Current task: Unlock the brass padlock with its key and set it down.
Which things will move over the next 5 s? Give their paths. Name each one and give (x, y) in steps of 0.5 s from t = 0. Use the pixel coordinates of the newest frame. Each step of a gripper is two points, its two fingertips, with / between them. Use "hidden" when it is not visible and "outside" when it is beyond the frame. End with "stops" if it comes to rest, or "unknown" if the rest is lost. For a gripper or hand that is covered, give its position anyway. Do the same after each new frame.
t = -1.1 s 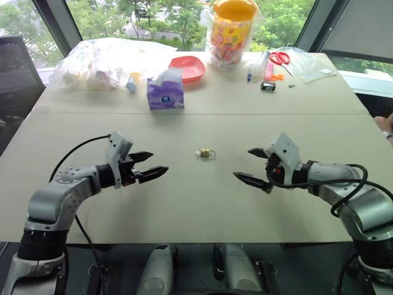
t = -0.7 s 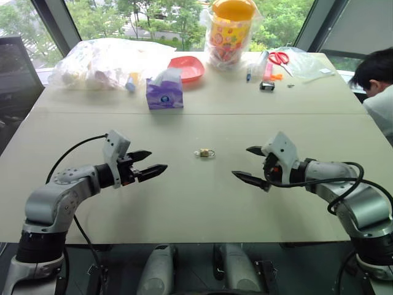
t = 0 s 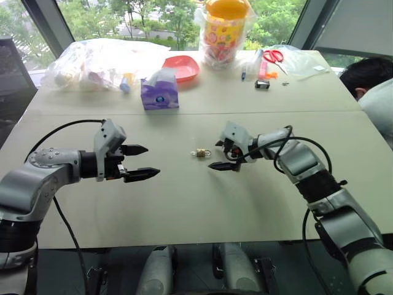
brass padlock: (203, 153) (201, 152) (202, 148) (205, 130) (203, 126) (203, 128) (203, 130) (204, 133) (200, 124) stops
small silver key: (194, 153) (192, 153) (193, 148) (196, 131) (194, 127) hidden hidden hidden (192, 123) hidden hidden
left gripper: (149, 150)/(161, 171) (150, 159)/(163, 178) (154, 150)/(167, 167) (175, 123)/(184, 132) (189, 124)/(194, 130) (194, 126)/(196, 129) (196, 128)/(197, 129) (196, 130)/(197, 134) (190, 123)/(195, 130) (197, 122)/(201, 128) (197, 123)/(201, 129)
right gripper: (215, 145)/(208, 166) (203, 138)/(197, 160) (199, 144)/(197, 152) (202, 126)/(201, 135) (200, 121)/(199, 131) (200, 123)/(199, 133) (200, 125)/(199, 135) (201, 128)/(199, 137) (198, 119)/(196, 129) (196, 120)/(196, 132) (200, 123)/(200, 132)

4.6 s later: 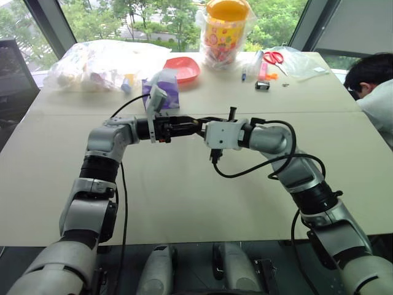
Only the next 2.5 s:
brass padlock: (201, 124) (201, 126) (200, 127) (201, 131) (201, 135) (204, 140)
left gripper: (197, 122)/(201, 128) (197, 123)/(201, 129) (198, 125)/(200, 130) (198, 128)/(201, 133) (199, 130)/(202, 136) (202, 134)/(205, 139)
right gripper: (196, 120)/(196, 132) (201, 124)/(201, 132) (206, 127)/(205, 132) (209, 129)/(208, 132) (208, 133)/(207, 136) (228, 140)/(226, 143)

